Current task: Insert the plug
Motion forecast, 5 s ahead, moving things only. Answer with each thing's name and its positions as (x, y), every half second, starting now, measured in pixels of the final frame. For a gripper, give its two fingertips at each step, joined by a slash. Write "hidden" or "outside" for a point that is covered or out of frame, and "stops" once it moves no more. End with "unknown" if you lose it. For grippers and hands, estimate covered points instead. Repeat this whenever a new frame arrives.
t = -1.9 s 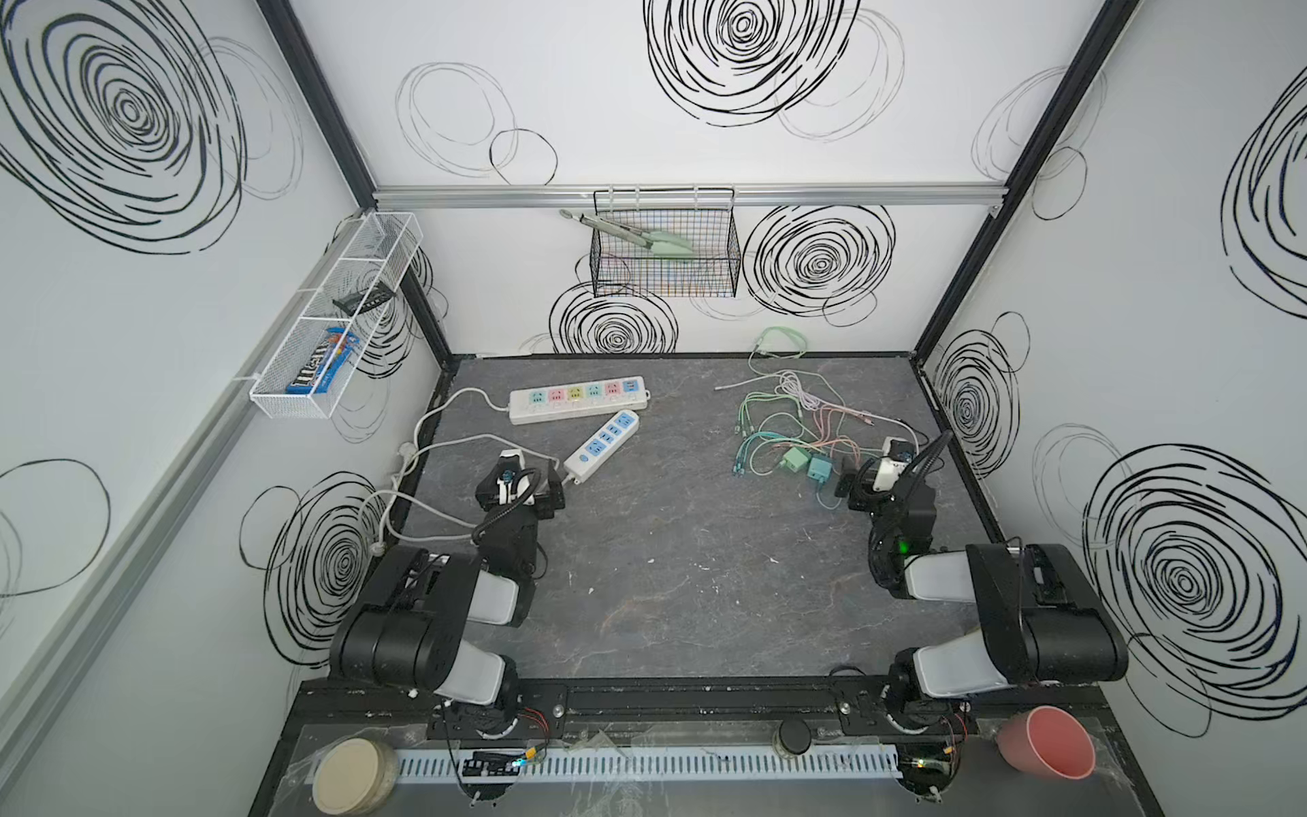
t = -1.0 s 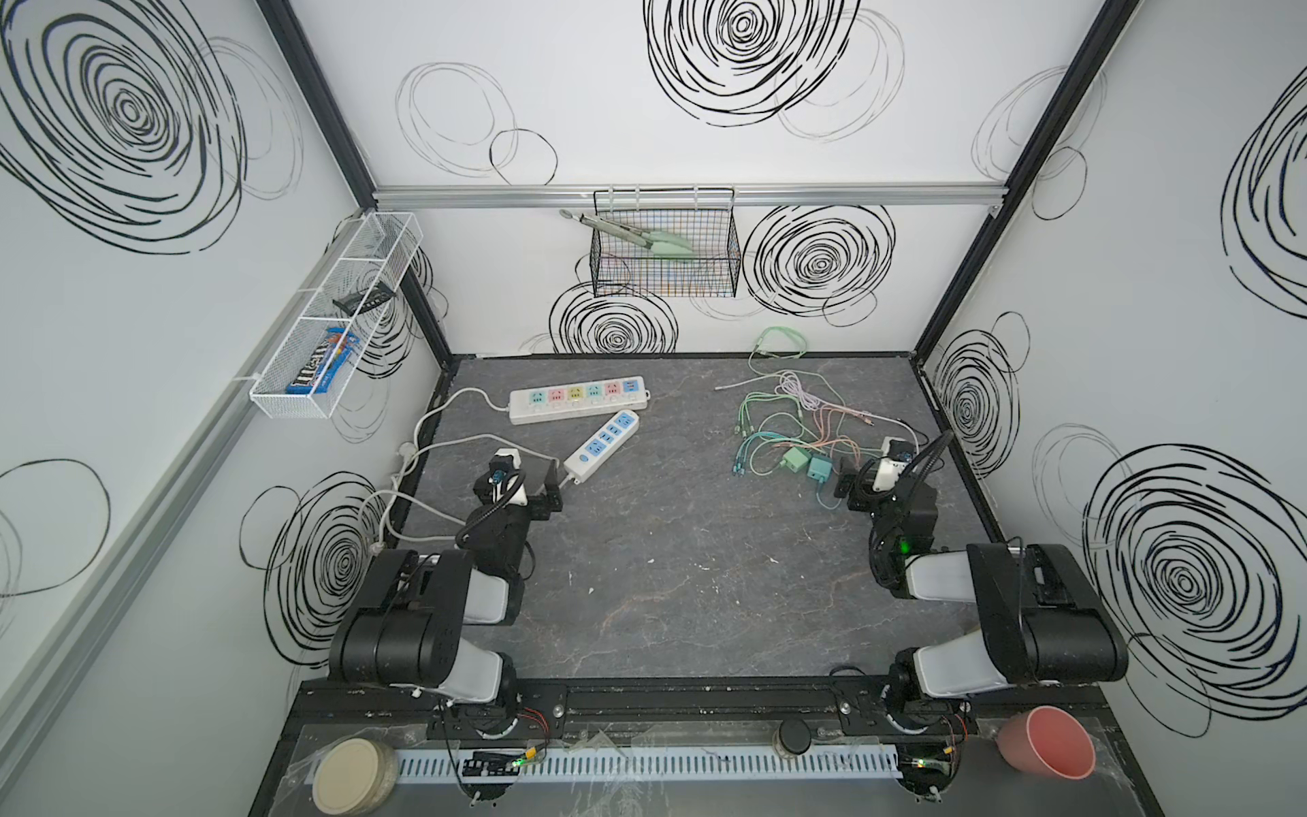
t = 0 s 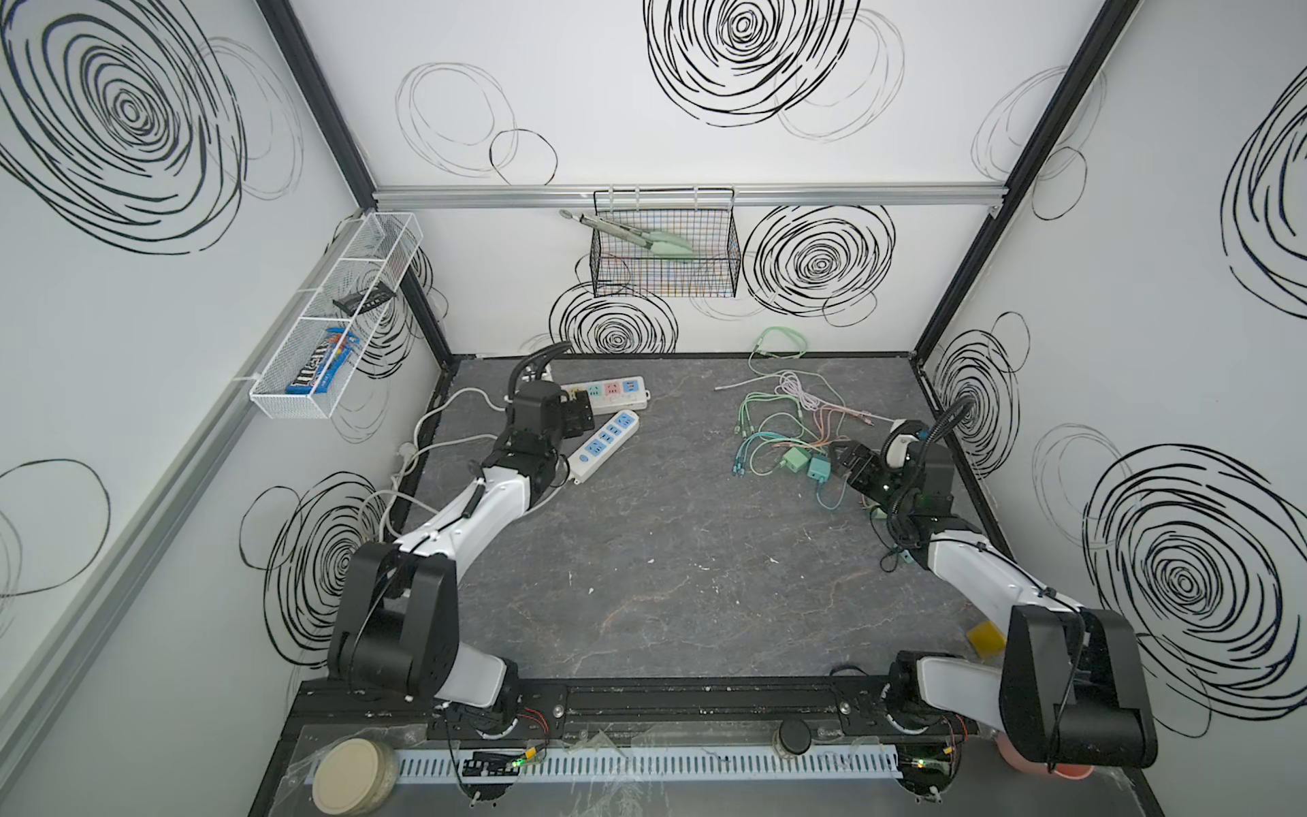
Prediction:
short white power strip with blue sockets: (600, 445) (600, 445) (598, 447) (612, 459) (655, 494) (698, 542) (711, 564) stops
teal charger plug: (819, 470) (819, 470) (819, 470) (819, 470) (819, 470) (819, 470) (819, 470) hidden hidden hidden (896, 484)
robot's left gripper: (534, 401)/(581, 392) (589, 402)/(630, 413) (598, 415)/(635, 430) (614, 427)/(633, 436) (678, 473)/(693, 490) (728, 530)/(738, 554) (723, 496)/(749, 542) (658, 516)/(703, 536) (621, 570)/(662, 564) (602, 534)/(646, 526) (556, 459)/(599, 441)
robot's right gripper: (831, 445)/(865, 467) (815, 442)/(849, 460) (817, 439)/(853, 455) (816, 440)/(851, 456) (816, 438)/(850, 455) (816, 439)/(849, 457) (797, 445)/(828, 461) (741, 481)/(775, 487) (726, 526)/(762, 527) (718, 546)/(755, 541) (729, 496)/(768, 494)

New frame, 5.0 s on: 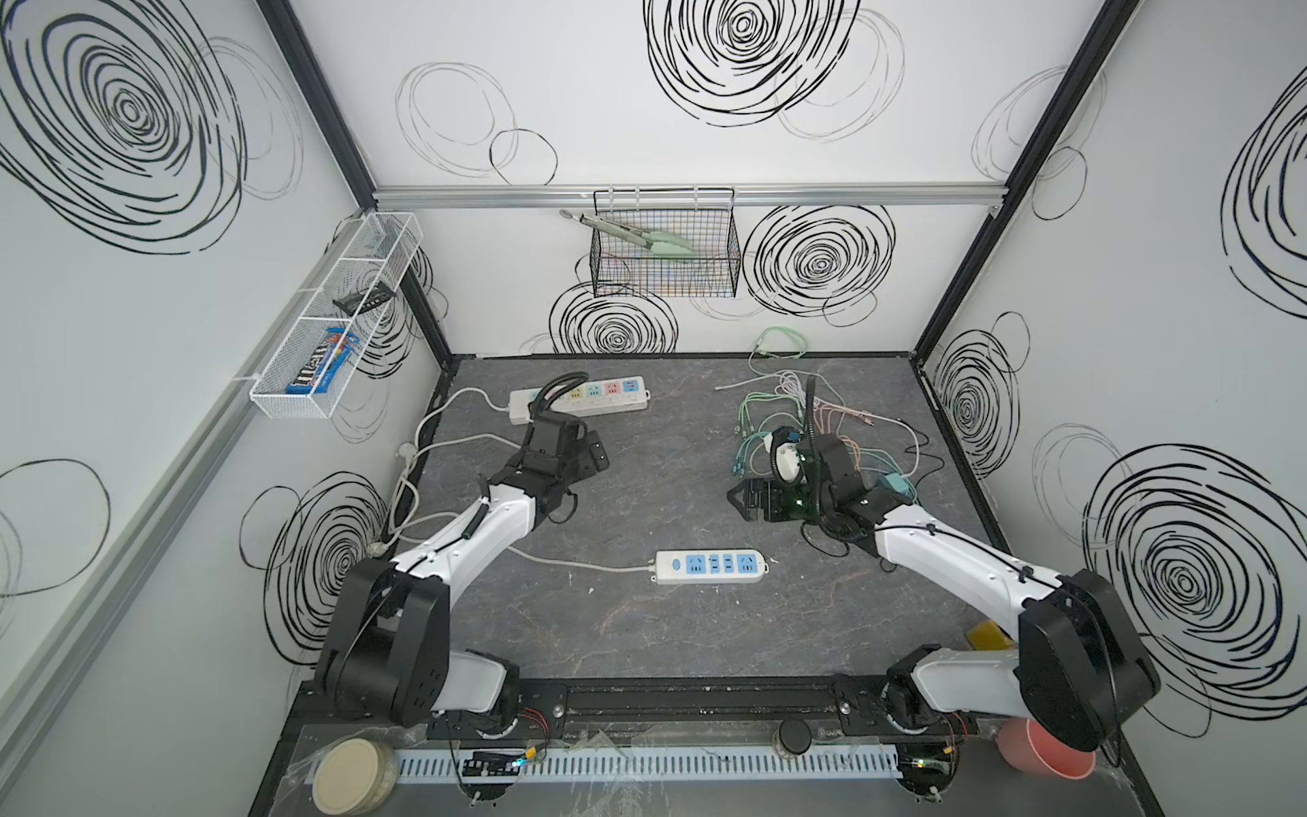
long power strip with multicolored sockets: (578, 398) (578, 398) (578, 398) (579, 400) (591, 402) (619, 420) (637, 446) (639, 451) stops
teal charger plug: (896, 484) (896, 484) (896, 484) hidden hidden hidden hidden hidden hidden (819, 470) (819, 470)
robot's left gripper: (556, 460)/(599, 442) (520, 406)/(560, 386) (499, 387)/(535, 369) (508, 382)/(532, 370) (522, 381)/(546, 372) (574, 405)/(599, 402) (631, 419)/(658, 425) (600, 405)/(642, 407) (548, 432)/(588, 418) (554, 441)/(592, 426) (571, 448)/(609, 434)
robot's right gripper: (729, 496)/(768, 494) (726, 476)/(764, 476) (730, 473)/(769, 474) (728, 472)/(766, 474) (726, 467)/(765, 471) (731, 464)/(769, 468) (735, 460)/(774, 465) (736, 462)/(775, 466) (707, 449)/(742, 455) (687, 439)/(720, 444) (685, 450)/(719, 453)

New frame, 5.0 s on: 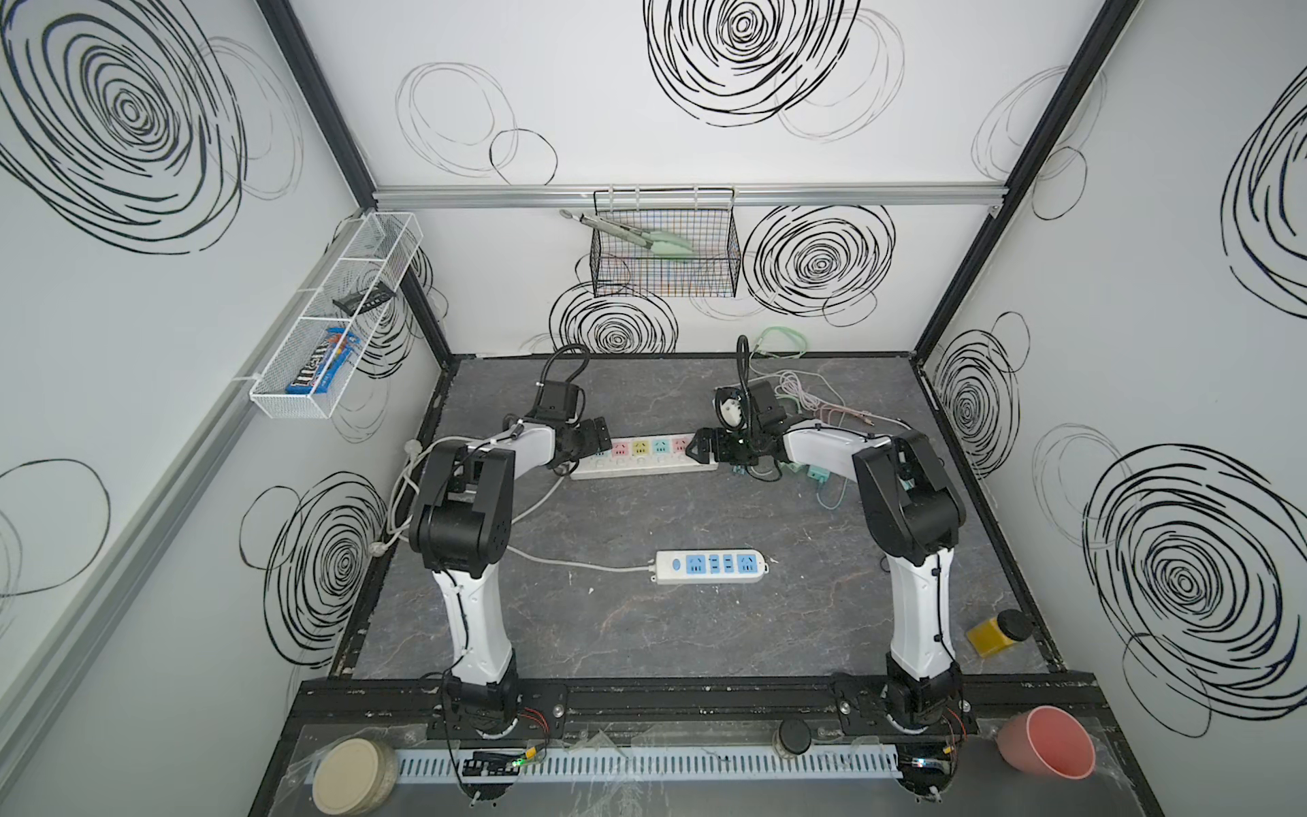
long power strip with multicolored sockets: (643, 455) (677, 474) (690, 481) stops
light green charger plug: (794, 460) hidden hidden hidden (794, 460) hidden hidden hidden hidden (692, 540) (690, 527)
teal charger plug: (819, 470) hidden hidden hidden hidden hidden hidden hidden hidden (896, 484) hidden
robot's left gripper: (573, 448)/(610, 434) (609, 461)/(648, 452) (621, 468)/(661, 460) (615, 462)/(656, 454) (570, 443)/(611, 427) (546, 440)/(587, 420) (572, 441)/(616, 427) (605, 437)/(648, 430) (615, 439)/(658, 437) (614, 448)/(659, 446) (669, 502)/(711, 523)
robot's right gripper: (686, 452)/(720, 454) (719, 477)/(758, 478) (732, 481)/(771, 483) (739, 462)/(780, 462) (792, 450)/(834, 463) (767, 478)/(800, 487) (781, 476)/(785, 477) (788, 428)/(791, 428) (733, 446)/(735, 445) (705, 483)/(707, 482) (725, 471)/(727, 471)

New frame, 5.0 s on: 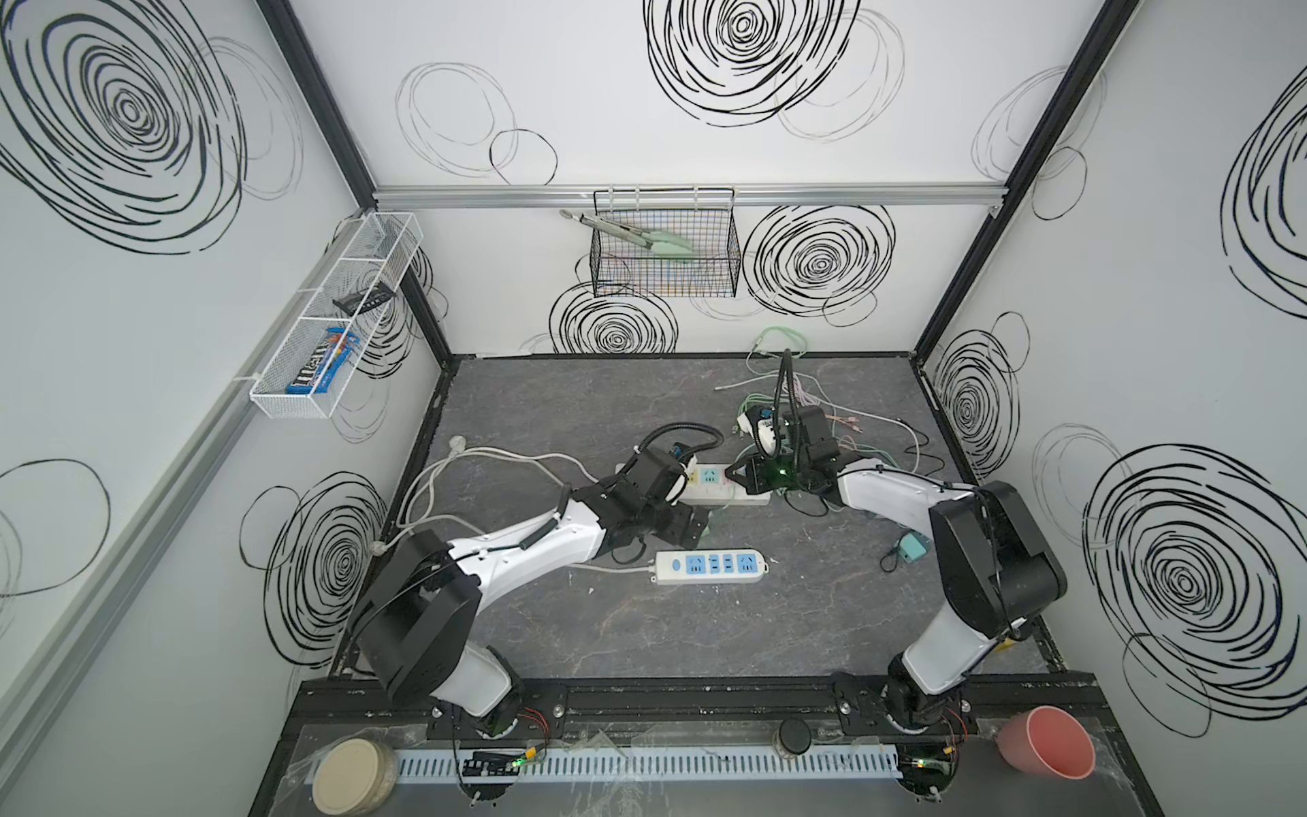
light green charger plug: (690, 527) hidden hidden hidden (709, 453) (717, 424) (729, 375) (732, 322) (717, 340) (666, 364) (615, 387)
robot's left gripper: (666, 498)/(709, 518) (684, 510)/(715, 533) (689, 503)/(710, 532) (688, 504)/(706, 530) (696, 475)/(710, 491) (716, 411)/(733, 428) (727, 378)/(745, 397) (727, 325)/(748, 343) (722, 318)/(743, 334) (679, 299)/(697, 312) (613, 383)/(634, 386)
robot's right gripper: (726, 474)/(727, 473) (726, 469)/(727, 468) (726, 471)/(727, 471) (726, 473)/(728, 473) (742, 441)/(758, 441) (764, 433)/(794, 425) (750, 433)/(782, 423) (762, 437)/(796, 427) (727, 459)/(756, 439) (725, 445)/(729, 444) (746, 386)/(748, 385)

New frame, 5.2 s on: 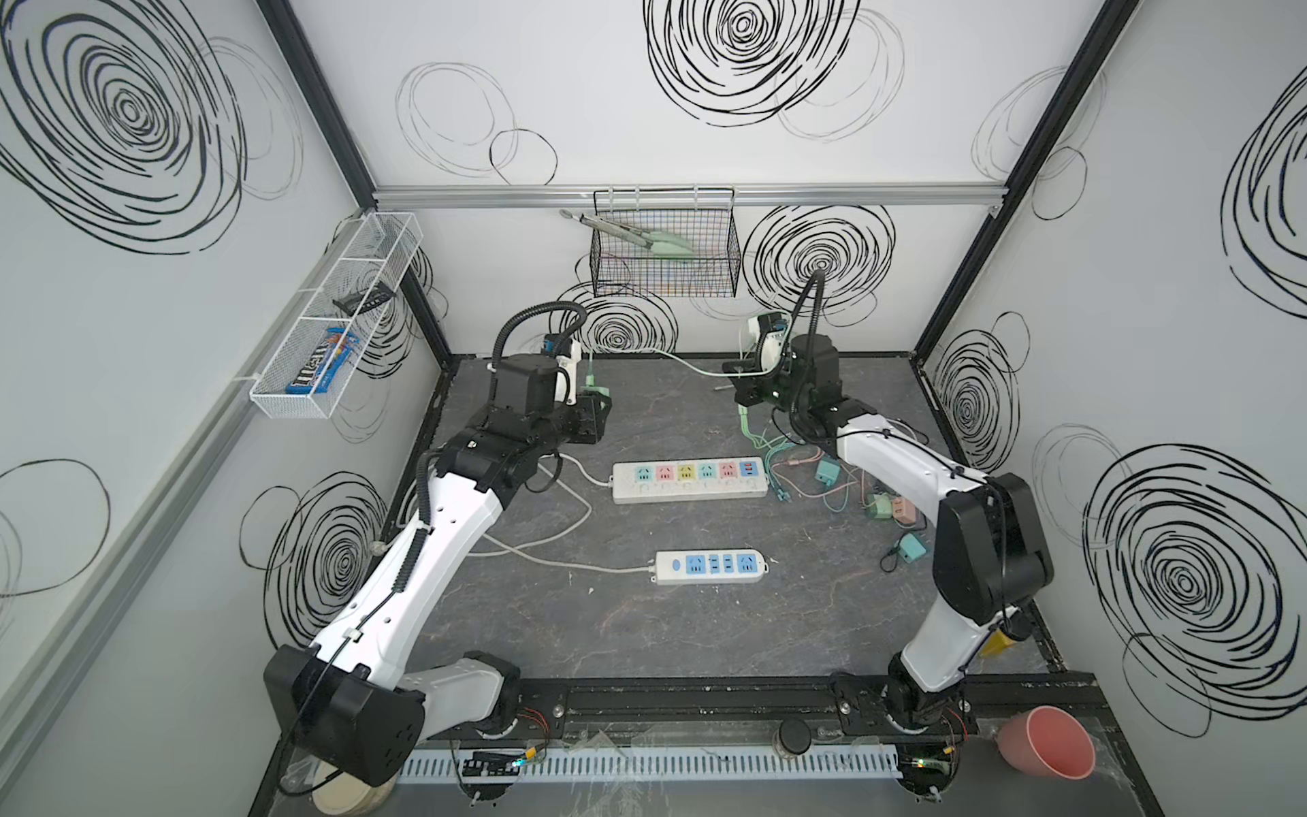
light green charger plug: (594, 396) hidden hidden hidden hidden hidden (602, 404) (617, 413) (629, 417) stops
robot's left gripper: (587, 400)/(609, 400) (439, 347)/(460, 335) (455, 388)/(474, 376) (467, 300)/(486, 289) (546, 392)/(566, 388) (578, 408)/(596, 411) (594, 401)/(610, 411) (613, 406)/(625, 424) (625, 409)/(635, 428) (626, 410)/(636, 430) (596, 394)/(630, 431)
robot's right gripper: (723, 367)/(725, 366) (596, 332)/(601, 330) (616, 433)/(647, 419) (641, 409)/(667, 385) (679, 405)/(711, 391) (693, 394)/(723, 388) (677, 398)/(701, 394) (650, 416)/(666, 412) (628, 418)/(642, 412) stops

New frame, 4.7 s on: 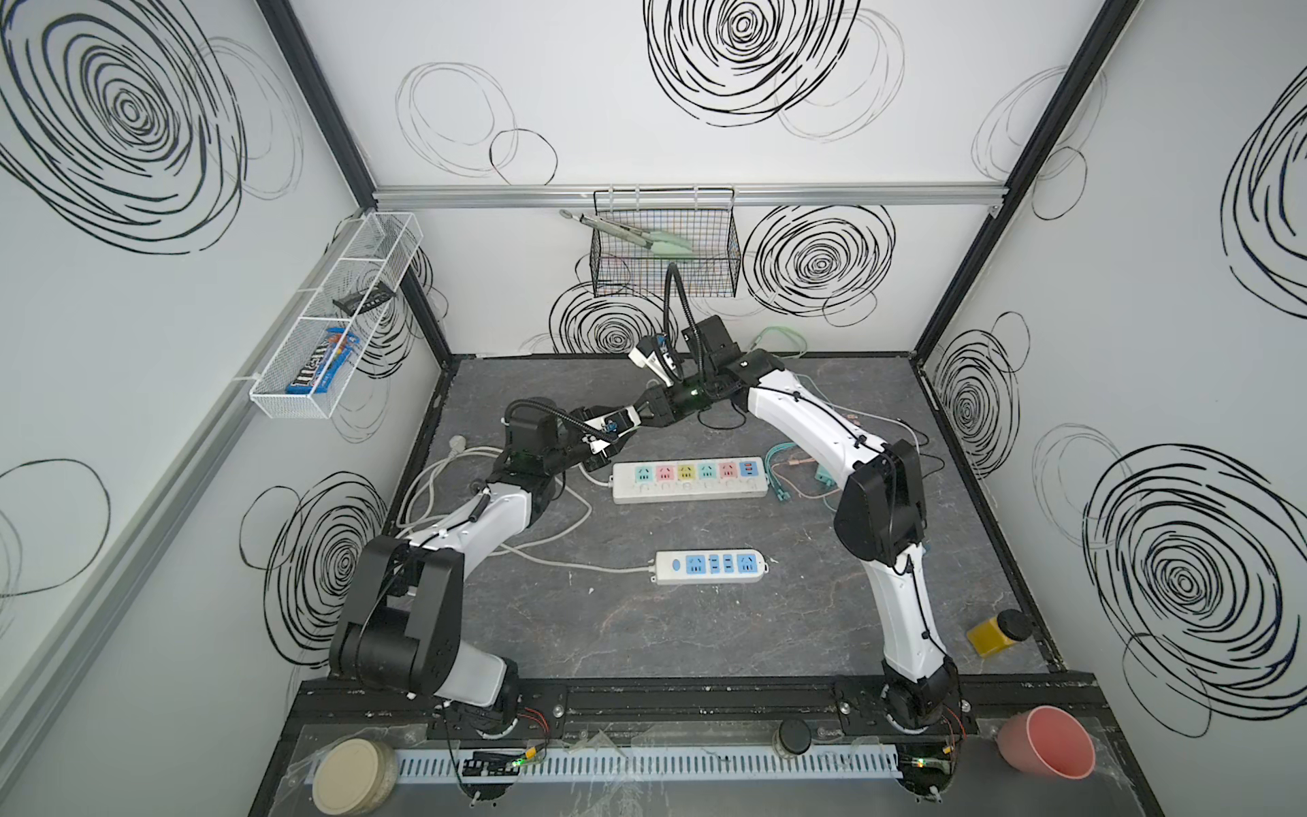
light green charger plug: (629, 417) (629, 415) (628, 420) (627, 427) (629, 431) (632, 439) (634, 450) (634, 458) (633, 460) hidden hidden
teal charger plug: (827, 472) (827, 472) (827, 472) (827, 472) (827, 472) (844, 475) (875, 480) (896, 484) stops
robot's left gripper: (625, 409)/(635, 429) (580, 394)/(620, 425) (584, 405)/(623, 431) (610, 395)/(642, 431) (619, 391)/(647, 427) (637, 399)/(656, 428) (571, 391)/(572, 392) (552, 393)/(553, 394) (553, 402)/(555, 402) (554, 406)/(555, 406) (567, 410)/(569, 410)
robot's right gripper: (627, 418)/(633, 416) (627, 409)/(633, 403) (633, 424)/(637, 416) (637, 429)/(639, 420) (639, 436)/(639, 426) (640, 438)/(639, 427) (646, 443)/(646, 432) (640, 469)/(639, 457) (649, 471)/(648, 459) stops

